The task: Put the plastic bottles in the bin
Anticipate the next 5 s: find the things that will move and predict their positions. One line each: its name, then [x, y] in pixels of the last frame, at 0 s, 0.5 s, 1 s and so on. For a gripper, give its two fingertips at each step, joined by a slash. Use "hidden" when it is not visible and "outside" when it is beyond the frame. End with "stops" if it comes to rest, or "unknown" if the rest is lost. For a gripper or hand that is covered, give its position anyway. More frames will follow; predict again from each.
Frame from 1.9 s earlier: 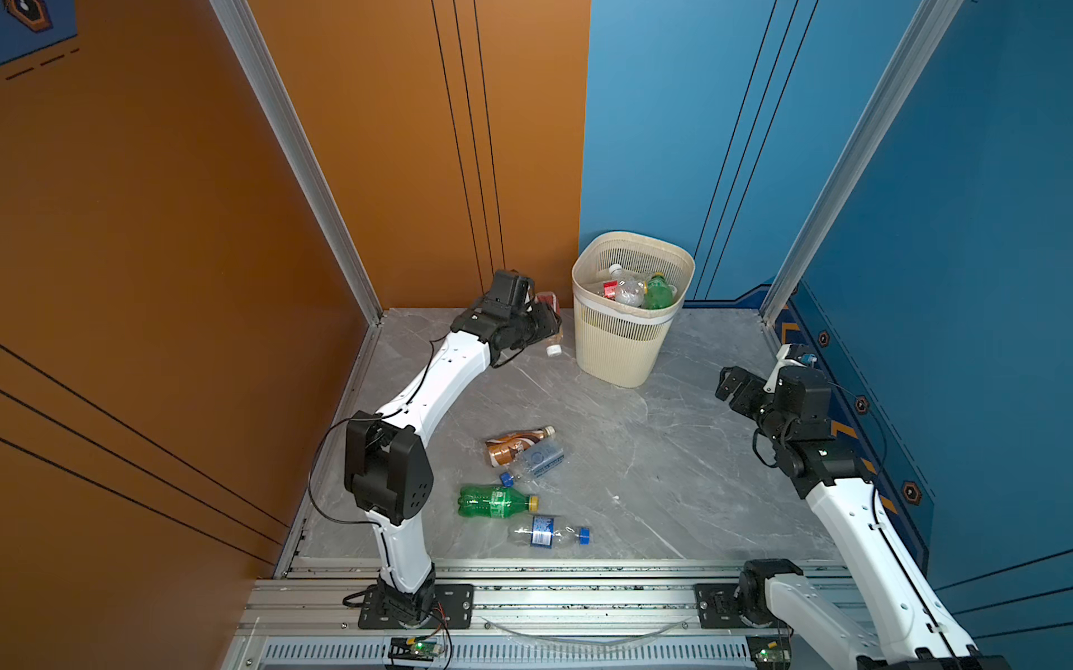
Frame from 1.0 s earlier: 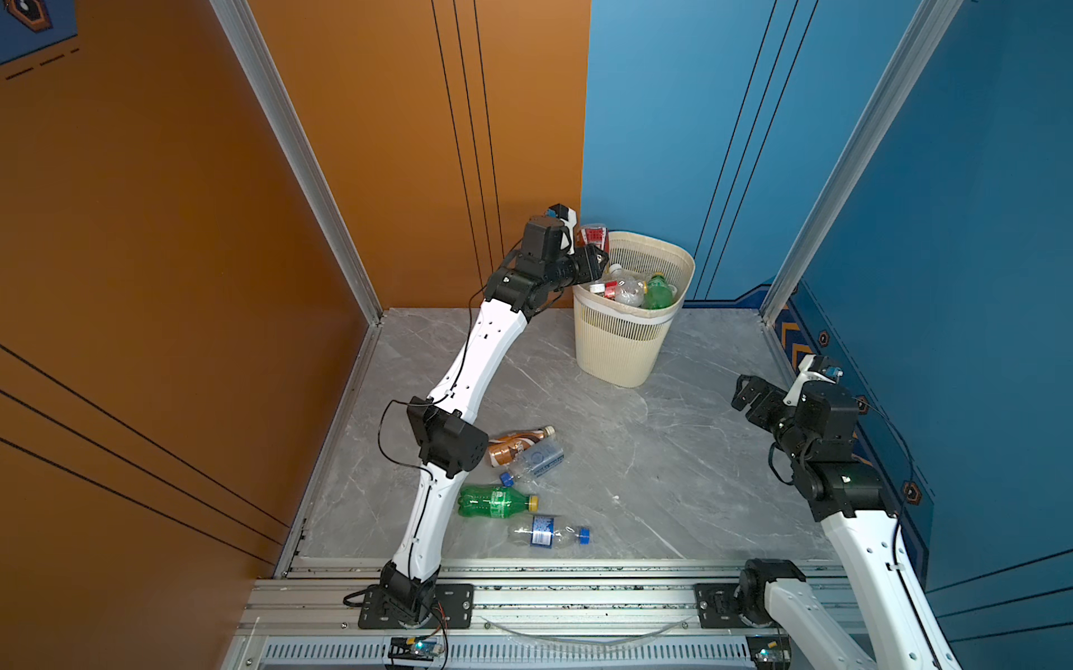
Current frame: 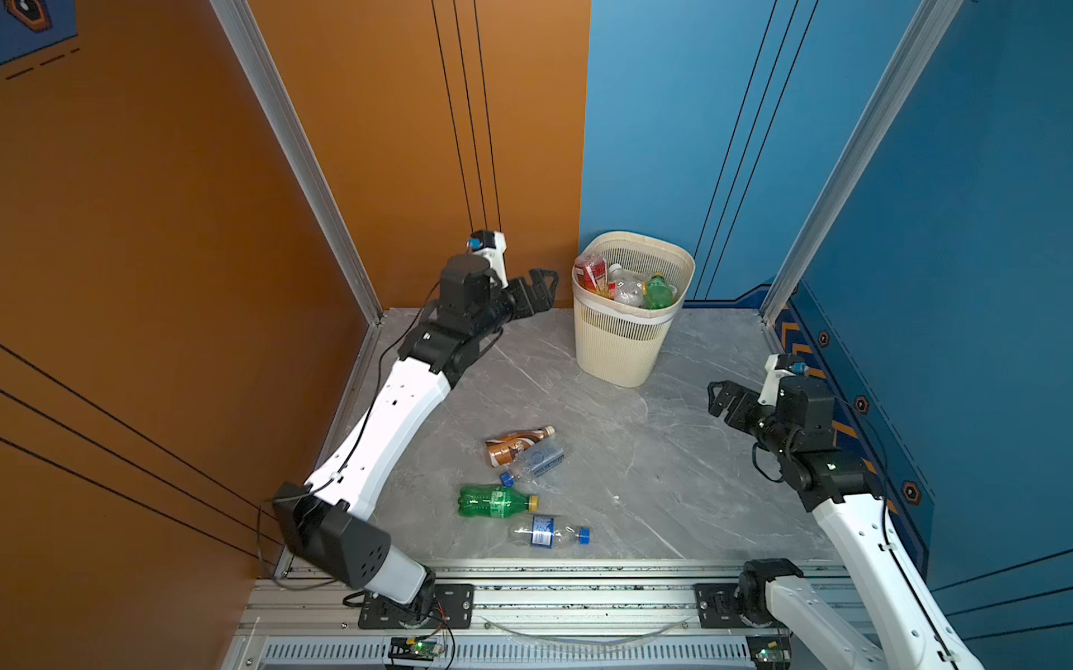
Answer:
brown drink bottle: [516, 446] [516, 446] [516, 446] [516, 446] [518, 438] [521, 418] [531, 382] [575, 378] [642, 336] [679, 265] [677, 246]
robot's left gripper: [518, 285]/[557, 276] [448, 412]/[486, 395] [423, 429]/[460, 407] [408, 438]/[443, 412] [402, 441]/[436, 414] [402, 446]/[434, 417] [406, 448]/[437, 419] [411, 447]/[440, 419] [415, 444]/[443, 416] [418, 442]/[448, 416] [424, 436]/[456, 413]
robot's right gripper: [710, 386]/[751, 404] [608, 429]/[646, 415] [539, 456]/[567, 423] [503, 460]/[526, 425] [500, 458]/[520, 424] [507, 426]/[526, 402] [516, 403]/[530, 387] [565, 388]/[586, 373] [605, 354]/[630, 346] [672, 245]/[697, 252] [666, 234]/[689, 241]

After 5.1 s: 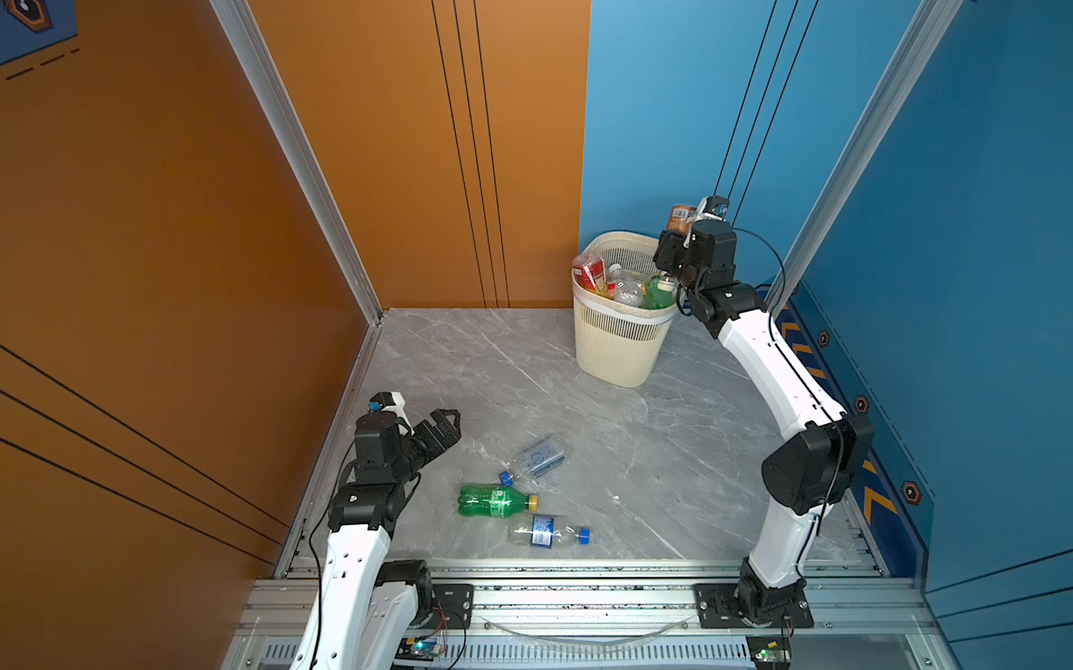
brown drink bottle: [676, 245] [635, 266] [633, 262] [632, 260] [632, 260] [632, 260] [632, 260] hidden hidden hidden hidden
clear bluish bottle with blue cap: [535, 461] [535, 461] [535, 461] [535, 461] [535, 461] [536, 439] [556, 402] [604, 344] [653, 286] [663, 263] [663, 271]
robot's left gripper: [426, 435]/[457, 413] [440, 431]/[473, 414] [483, 431]/[520, 429] [514, 449]/[551, 467] [519, 448]/[553, 469] [534, 436]/[552, 446] [537, 405]/[554, 412] [595, 325]/[614, 333] [661, 261]/[679, 264] [656, 259]/[672, 259] [637, 262]/[674, 258]
robot's right gripper: [664, 233]/[691, 242] [673, 255]/[718, 270] [677, 369]/[720, 381] [683, 368]/[726, 381] [690, 368]/[733, 382] [698, 369]/[741, 384] [702, 370]/[745, 387] [702, 373]/[744, 391] [708, 382]/[749, 401] [711, 389]/[750, 408] [711, 391]/[751, 411]

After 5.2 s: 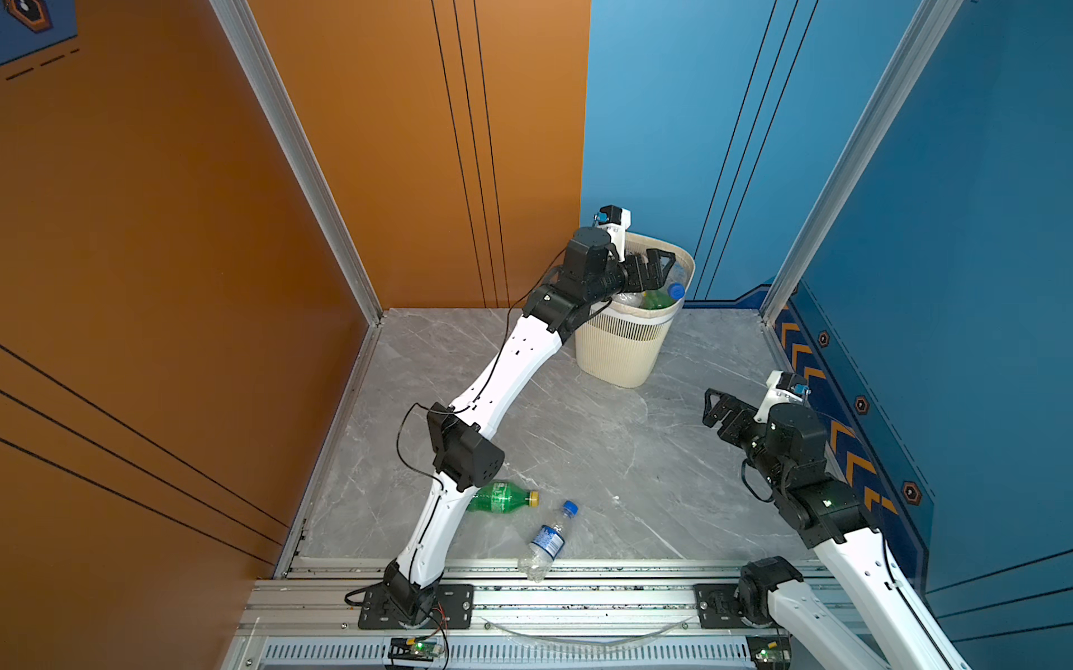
blue-label water bottle: [548, 539] [548, 539] [548, 539] [548, 539] [548, 539] [552, 532] [578, 489] [640, 379] [668, 285] [655, 261] [646, 262]
robot's left gripper: [636, 258]/[674, 255] [548, 325]/[592, 332] [444, 416]/[487, 408] [421, 439]/[463, 426] [421, 443]/[462, 430] [420, 443]/[460, 429] [420, 445]/[460, 431] [424, 462]/[460, 441] [426, 476]/[459, 451] [429, 489]/[459, 460] [435, 500]/[462, 469]
robot's right gripper: [708, 392]/[748, 411] [679, 407]/[718, 425] [605, 478]/[648, 487] [558, 515]/[601, 531] [537, 529]/[577, 548] [538, 529]/[561, 542] [560, 488]/[581, 497] [632, 379]/[656, 384] [646, 276]/[672, 274] [642, 266]/[664, 263] [639, 249]/[684, 246]

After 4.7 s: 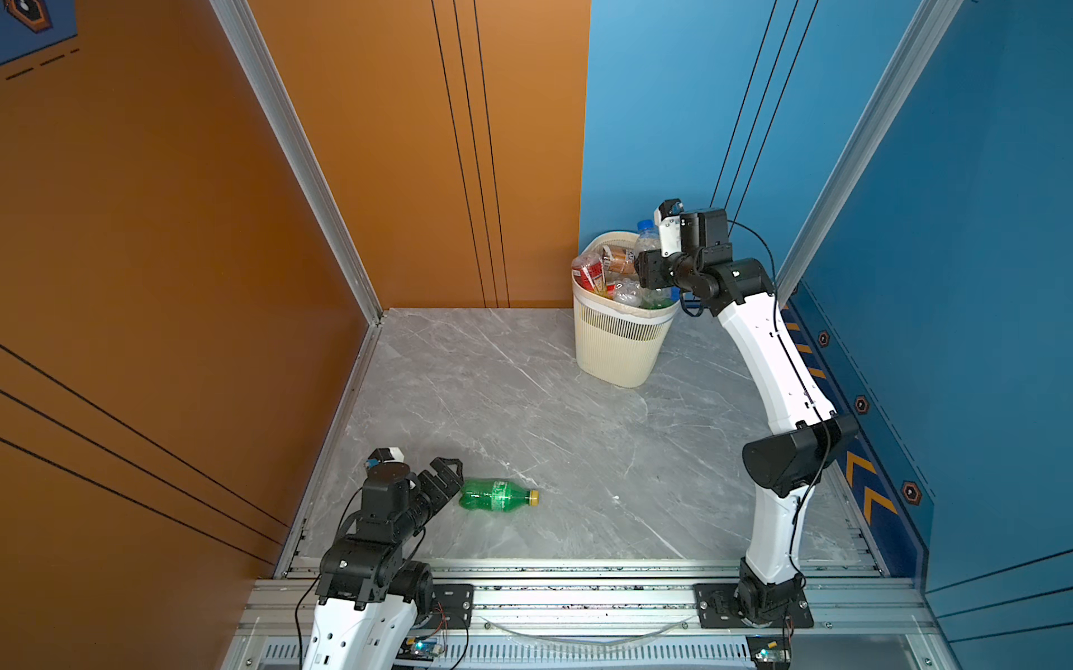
blue-label water bottle: [650, 261] [644, 263] [635, 267] [630, 270] [630, 270] [630, 270] [630, 270] [630, 270] hidden hidden hidden
green bottle with yellow cap: [498, 496] [498, 496] [498, 496] [498, 496] [498, 496] [500, 491] [511, 474] [532, 412] [594, 306] [643, 260] [648, 266]
robot's left gripper: [431, 494]/[460, 463] [437, 501]/[464, 470] [444, 510]/[465, 475] [458, 521]/[477, 484] [476, 521]/[498, 485] [491, 504]/[509, 475] [509, 482]/[523, 464] [522, 426]/[539, 413] [587, 297]/[609, 291] [641, 261]/[661, 256] [638, 260]/[658, 253]
robot's right gripper: [637, 263]/[664, 259] [659, 252]/[707, 254] [680, 374]/[724, 383] [677, 393]/[721, 403] [678, 392]/[722, 403] [683, 393]/[727, 405] [690, 394]/[734, 407] [693, 394]/[737, 408] [696, 396]/[739, 410] stops

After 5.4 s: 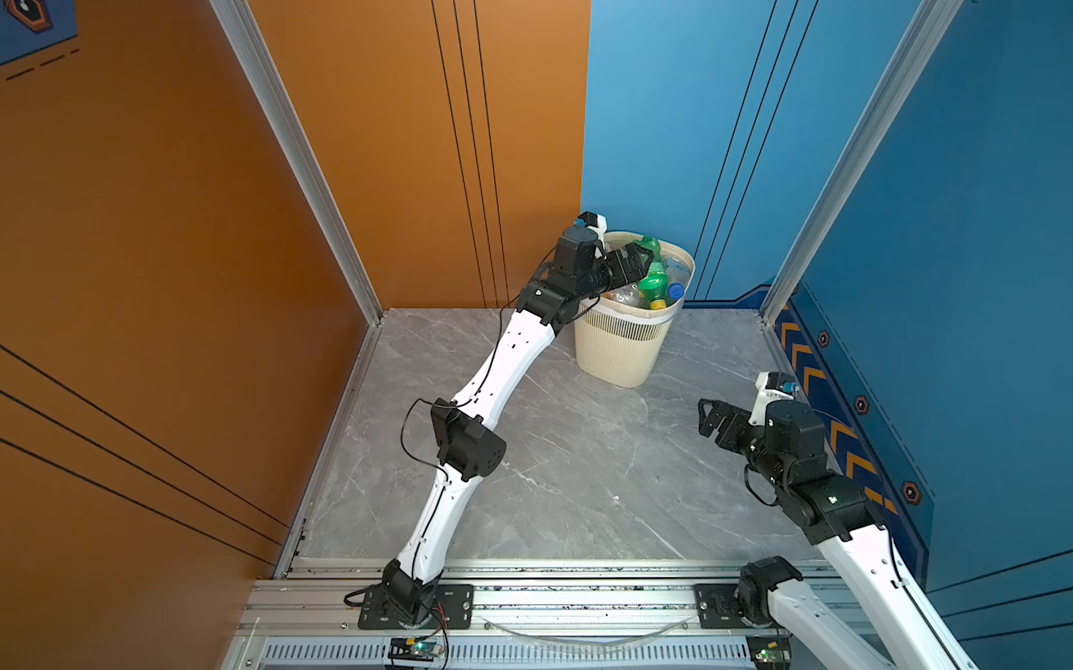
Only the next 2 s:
robot's left gripper: [620, 266]/[654, 253] [578, 248]/[627, 255] [419, 409]/[466, 408] [409, 424]/[451, 419] [415, 402]/[456, 398]

